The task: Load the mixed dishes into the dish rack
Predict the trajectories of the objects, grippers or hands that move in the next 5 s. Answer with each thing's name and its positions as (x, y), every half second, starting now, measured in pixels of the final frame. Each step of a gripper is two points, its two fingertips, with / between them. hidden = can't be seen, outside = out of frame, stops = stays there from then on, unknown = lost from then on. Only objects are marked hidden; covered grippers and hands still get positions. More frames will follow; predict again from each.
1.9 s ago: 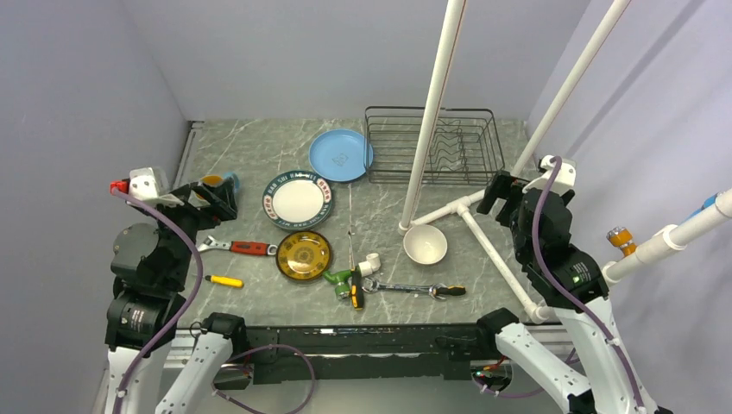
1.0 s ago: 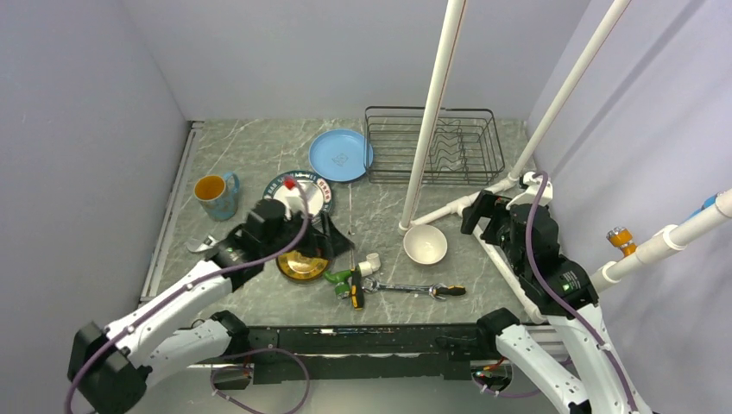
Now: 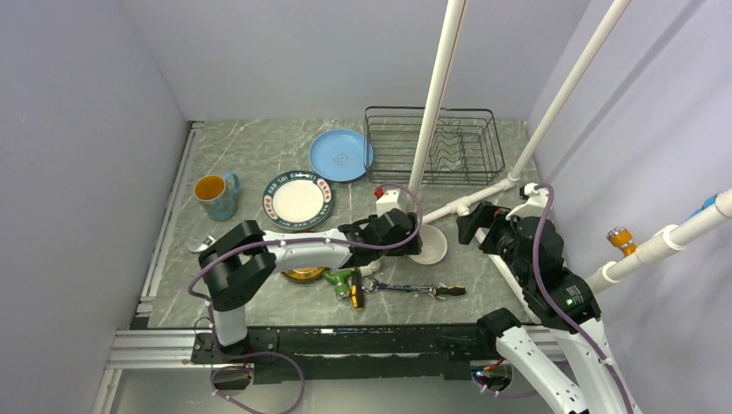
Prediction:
white and tan bowl: (426, 244) (423, 246) (419, 255) (404, 254) (391, 244) (387, 242) (387, 241) (388, 239) (411, 234) (431, 213) (442, 158)
robot's left gripper: (397, 243)/(421, 243) (402, 249)/(410, 248) (405, 251)/(405, 251) (397, 253)/(397, 253) (384, 242)/(384, 242) (379, 242)/(379, 242) (379, 242)/(379, 242) (380, 238)/(380, 238) (364, 230)/(385, 230) (325, 184)/(356, 194) (283, 134)/(322, 147)
robot's right gripper: (460, 217)/(494, 224) (458, 218)/(493, 224) (458, 218)/(491, 226) (428, 240)/(456, 241) (407, 251)/(422, 250) (401, 241)/(413, 245) (394, 247)/(407, 254) (391, 243)/(400, 248) (400, 245)/(412, 252) (439, 219)/(462, 228) (461, 159)/(485, 167)

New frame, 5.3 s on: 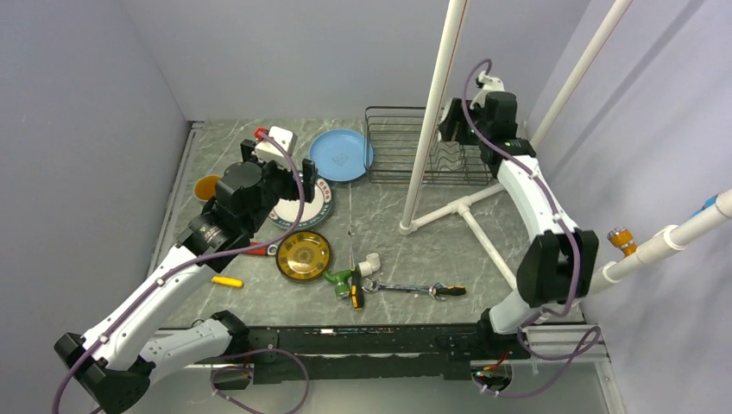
white and tan bowl: (448, 122) (420, 117) hidden (396, 140) (396, 146) stops
robot's left gripper: (279, 156)/(316, 168) (265, 148)/(303, 157) (260, 148)/(298, 154) (264, 149)/(300, 154) (260, 149)/(296, 152) (261, 151)/(296, 154) (276, 158)/(309, 161) (289, 165)/(315, 161) (302, 153)/(315, 148) (308, 159)/(318, 157) (311, 158)/(313, 158)
robot's right gripper: (442, 126)/(464, 128) (413, 129)/(430, 120) (393, 140)/(405, 122) (400, 144)/(410, 125) (394, 148)/(406, 127) (390, 151)/(406, 127) (423, 124)/(452, 119) (429, 183)/(457, 193) (436, 191)/(464, 201) (437, 196)/(466, 206) (437, 198)/(466, 207)

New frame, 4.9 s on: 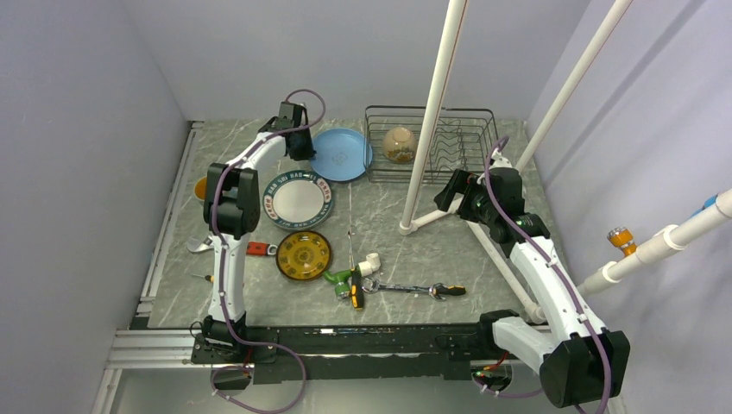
light blue plate: (341, 154) (323, 151) (319, 147) (326, 146) (329, 151) (344, 164) (358, 175) (363, 182) (371, 173) (402, 137) (441, 103)
robot's left gripper: (312, 159)/(314, 158) (295, 151)/(296, 151) (278, 138)/(279, 137) (291, 144)/(292, 144) (296, 150)/(297, 150) (310, 154)/(310, 154) (327, 159)/(328, 159) (334, 165)/(334, 165) (329, 163)/(335, 166) (302, 144)/(334, 153) (300, 146)/(333, 155)
robot's right gripper: (437, 198)/(466, 207) (438, 200)/(468, 209) (440, 202)/(470, 211) (434, 176)/(464, 182) (436, 151)/(466, 157) (405, 140)/(423, 141) (385, 157)/(396, 152) (386, 165)/(395, 158) (380, 167)/(382, 166) (424, 128)/(426, 127) (474, 78)/(476, 77)

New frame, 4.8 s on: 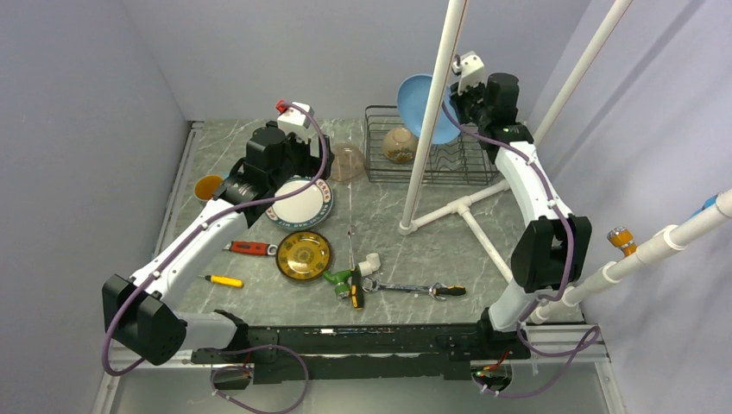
light blue plate: (430, 109) (455, 95) (452, 98) (451, 108) (451, 114) (452, 118) hidden (448, 113) (448, 114) (449, 119) (450, 124)
robot's right gripper: (453, 100)/(455, 99) (472, 83)/(474, 81) (466, 86)/(467, 84) (457, 96)/(457, 93) (452, 105)/(452, 93) (451, 108)/(454, 89) (448, 106)/(449, 102) (454, 90)/(454, 86) (454, 94)/(455, 90) (452, 107)/(452, 103) (451, 109)/(451, 95)

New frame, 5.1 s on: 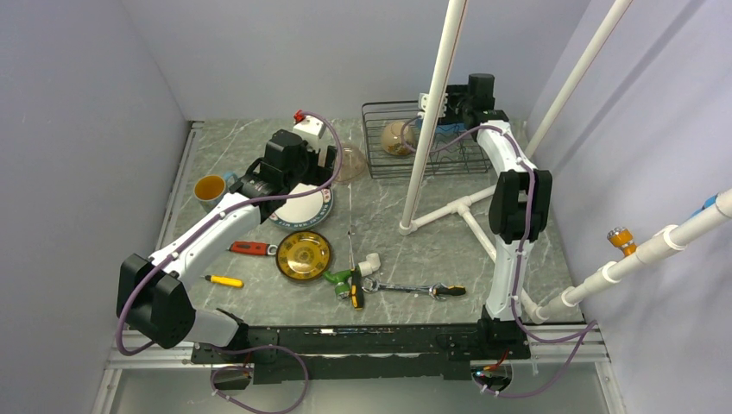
blue mug with orange interior: (217, 196) (217, 196) (217, 196) (217, 196) (217, 196) (217, 196) (217, 196) (219, 196) (227, 194) (244, 169) (305, 150)
robot's left gripper: (301, 157)/(332, 168) (301, 158)/(332, 168) (299, 154)/(331, 164) (293, 155)/(326, 163) (247, 191)/(280, 186) (188, 211)/(211, 186) (193, 215)/(208, 194) (205, 210)/(215, 197) (209, 204)/(210, 204) (213, 183)/(214, 183) (305, 136)/(305, 136)
robot's right gripper: (450, 109)/(453, 90) (449, 119)/(458, 88) (452, 141)/(470, 113) (455, 139)/(490, 138) (432, 164)/(459, 170) (427, 172)/(453, 178) (427, 173)/(452, 178) (426, 174)/(451, 180) (425, 173)/(452, 180) (426, 174)/(454, 185) (414, 156)/(436, 171)

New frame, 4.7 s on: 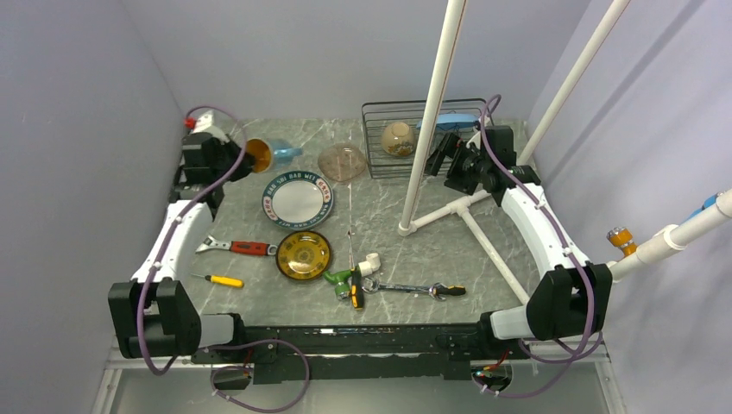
blue mug with orange interior: (270, 154) (339, 146) (397, 139) (403, 140) (408, 134) (415, 115) (399, 124) (394, 136) (383, 145) stops
robot's left gripper: (252, 157)/(253, 157) (346, 130)/(347, 130) (384, 134)/(384, 134) (396, 134)/(397, 134) (376, 128)/(398, 136) (294, 133)/(323, 136) (274, 147)/(307, 154) (271, 149)/(304, 157) stops
robot's right gripper: (420, 168)/(444, 182) (409, 146)/(425, 162) (406, 144)/(410, 160) (408, 152)/(407, 156) (414, 144)/(413, 148) (416, 121)/(418, 124) (398, 137)/(401, 139) (397, 149)/(401, 150) (389, 161)/(393, 159) (389, 160)/(393, 158) (388, 160)/(399, 154)

